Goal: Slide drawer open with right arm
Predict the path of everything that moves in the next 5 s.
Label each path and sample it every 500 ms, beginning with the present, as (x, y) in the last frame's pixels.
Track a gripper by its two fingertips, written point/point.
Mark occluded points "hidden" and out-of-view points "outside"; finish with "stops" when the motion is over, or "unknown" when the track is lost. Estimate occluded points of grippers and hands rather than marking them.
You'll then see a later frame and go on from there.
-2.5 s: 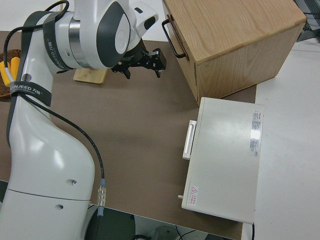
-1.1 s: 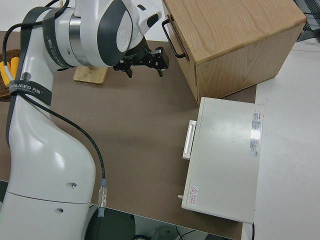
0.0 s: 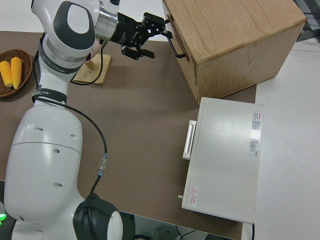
wooden drawer with black handle: (214, 27) (214, 27) (214, 27) (214, 27) (214, 27) (214, 27) (214, 27) (214, 27) (210, 29) (199, 33) (189, 37)
black two-finger gripper: (154, 56)/(172, 37) (154, 49)/(167, 25) (157, 45)/(162, 21) (160, 41)/(158, 18) (162, 40)/(158, 18) (166, 38)/(163, 20) (170, 37)/(169, 22) (170, 35)/(169, 26) (167, 36)/(165, 31) (157, 40)/(155, 35) (147, 43)/(145, 39)

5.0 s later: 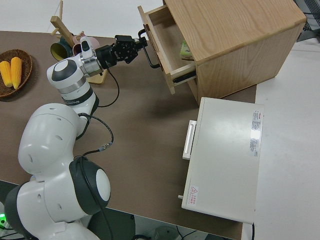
wooden drawer with black handle: (189, 37) (182, 40) (175, 43) (167, 47) (156, 52) (150, 55) (148, 56) (145, 57) stops
small green carton: (188, 49) (181, 52) (175, 54) (166, 58) (155, 63) (149, 66) (146, 67) (144, 68) stops
black two-finger gripper: (147, 43)/(145, 39) (139, 47)/(137, 42) (133, 50)/(131, 45) (124, 54)/(122, 49) (113, 59)/(111, 55) (107, 62)/(105, 58) (105, 63)/(103, 59) (102, 64)/(100, 60) (99, 70)/(91, 59) (91, 74)/(86, 62) (82, 77)/(82, 66)

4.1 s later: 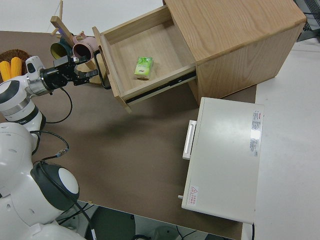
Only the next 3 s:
black two-finger gripper: (98, 72)/(88, 58) (89, 75)/(85, 63) (80, 78)/(81, 67) (85, 73)/(100, 67) (98, 71)/(121, 68) (116, 73)/(141, 72) (133, 74)/(162, 75)

